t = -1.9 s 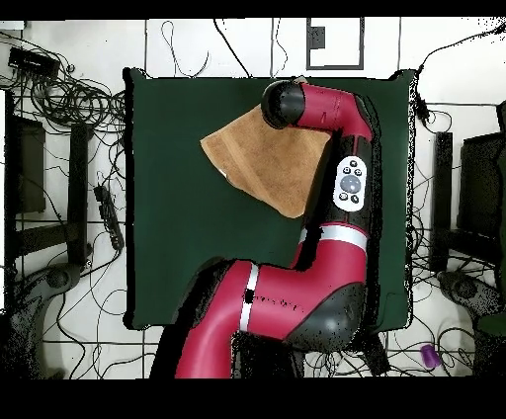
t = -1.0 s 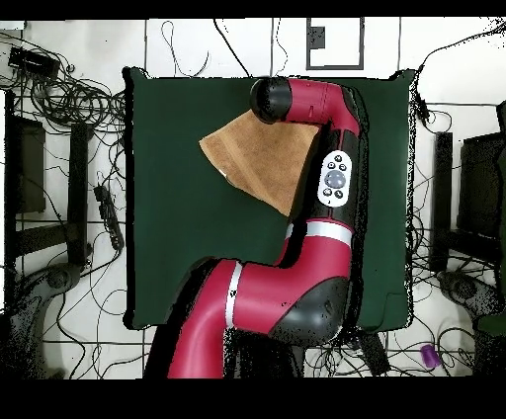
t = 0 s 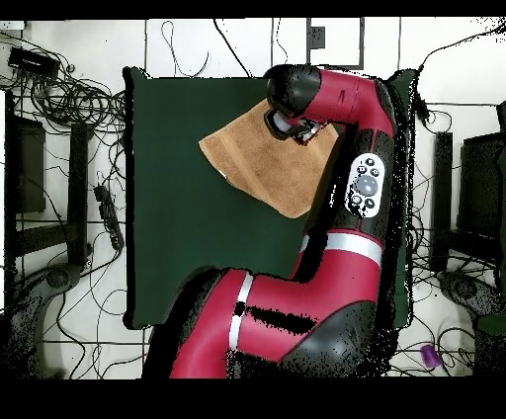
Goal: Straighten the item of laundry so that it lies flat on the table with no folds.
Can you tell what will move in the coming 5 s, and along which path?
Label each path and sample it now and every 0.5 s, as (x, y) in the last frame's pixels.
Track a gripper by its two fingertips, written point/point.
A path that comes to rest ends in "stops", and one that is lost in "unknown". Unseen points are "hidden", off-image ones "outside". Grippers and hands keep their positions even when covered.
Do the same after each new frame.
gripper: (294, 127)/(304, 139) (304, 130)/(315, 143) (299, 172)/(309, 187) (311, 230)/(321, 248) (337, 240)/(345, 259) (346, 243)/(352, 261) (344, 246)/(350, 263) (343, 253)/(351, 269) (340, 248)/(350, 263) (339, 233)/(349, 248) (330, 211)/(340, 224)

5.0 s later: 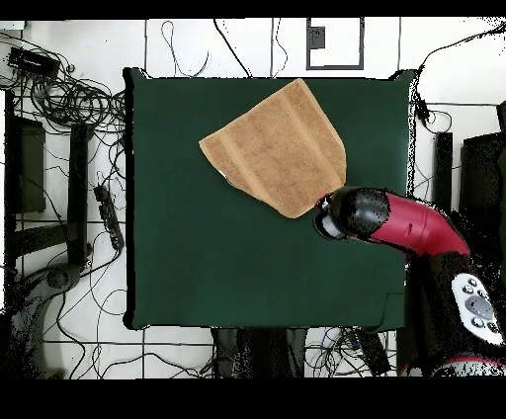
gripper: (329, 209)/(339, 222) (326, 191)/(336, 203) (331, 187)/(341, 199) (338, 178)/(348, 190) (337, 175)/(346, 187) (327, 174)/(337, 185) (326, 173)/(335, 184) (327, 172)/(335, 181) (331, 173)/(331, 173) stops

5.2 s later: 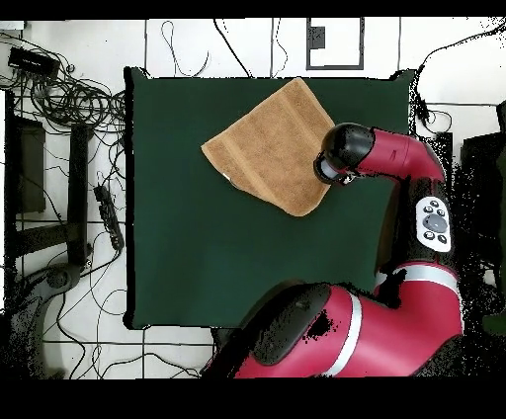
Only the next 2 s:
tan towel: (280, 150) (294, 151) (308, 152) (312, 153) (312, 153)
gripper: (336, 172)/(336, 172) (357, 166)/(357, 166) (370, 162)/(370, 162) (365, 157)/(376, 169) (364, 156)/(374, 168)

